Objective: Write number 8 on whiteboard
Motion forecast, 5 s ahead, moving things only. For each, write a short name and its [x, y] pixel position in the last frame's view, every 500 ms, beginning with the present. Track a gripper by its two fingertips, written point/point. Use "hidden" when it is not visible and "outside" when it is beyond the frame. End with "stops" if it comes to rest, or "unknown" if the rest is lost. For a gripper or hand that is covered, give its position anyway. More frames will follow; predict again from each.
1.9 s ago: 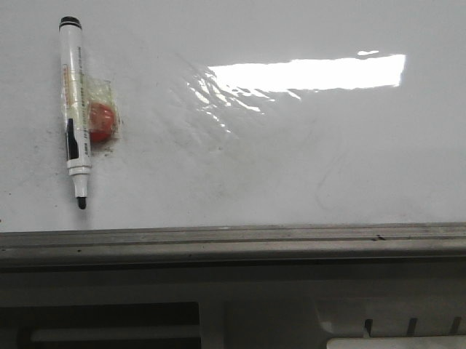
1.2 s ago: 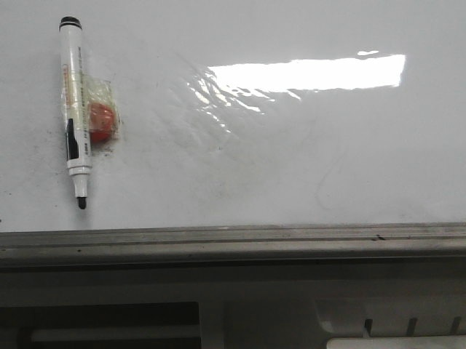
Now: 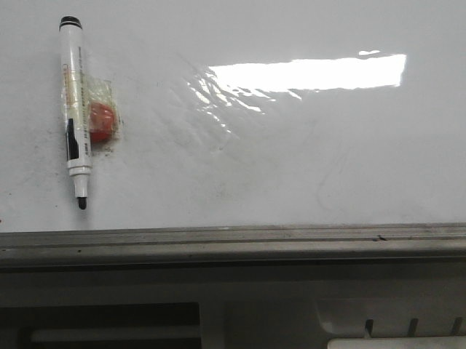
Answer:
white marker with red magnet: [82, 113] [82, 113] [82, 113] [82, 113] [82, 113] [82, 113] [82, 113] [92, 110] [116, 103] [159, 91] [191, 76]
left gripper: outside outside outside outside outside outside [93, 132]/[58, 135] [101, 139]/[73, 136] [117, 143]/[94, 133] [147, 143]/[124, 122] [170, 135]/[147, 106]

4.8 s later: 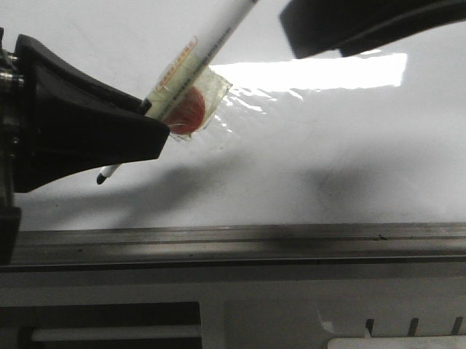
white marker with red magnet: [185, 84] [197, 74] [202, 72] hidden [201, 3] [233, 36] [236, 24] [177, 1] [158, 30] [137, 57] [88, 68]
left gripper: [165, 142]/[142, 116] [177, 131]/[154, 101] [174, 125]/[149, 84] outside outside outside outside outside [143, 128]/[114, 87] [122, 127]/[93, 98] [86, 126]/[58, 116]
right gripper: [288, 38]/[340, 44] [190, 35]/[247, 37] [178, 40]/[229, 38] outside outside [237, 28]/[277, 22] outside outside [140, 16]/[194, 7] [126, 12]/[193, 11] [102, 6]/[193, 16]

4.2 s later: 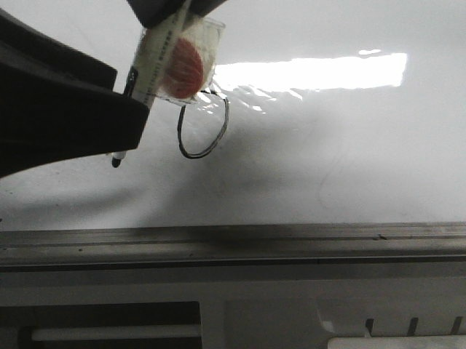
white marker with red magnet: [166, 49] [117, 61] [68, 73] [46, 78] [46, 81] [47, 84] stops
left gripper: [143, 128]/[114, 87] [108, 127]/[79, 105] [72, 126]/[45, 124] [56, 125]/[29, 132] [46, 110]/[20, 115] [31, 84]/[8, 85] outside outside outside outside outside
right gripper: [140, 16]/[194, 7] [116, 10]/[193, 13] [92, 4]/[192, 18] [84, 1]/[192, 20] [101, 7]/[184, 22] [128, 16]/[171, 25] outside outside outside outside outside

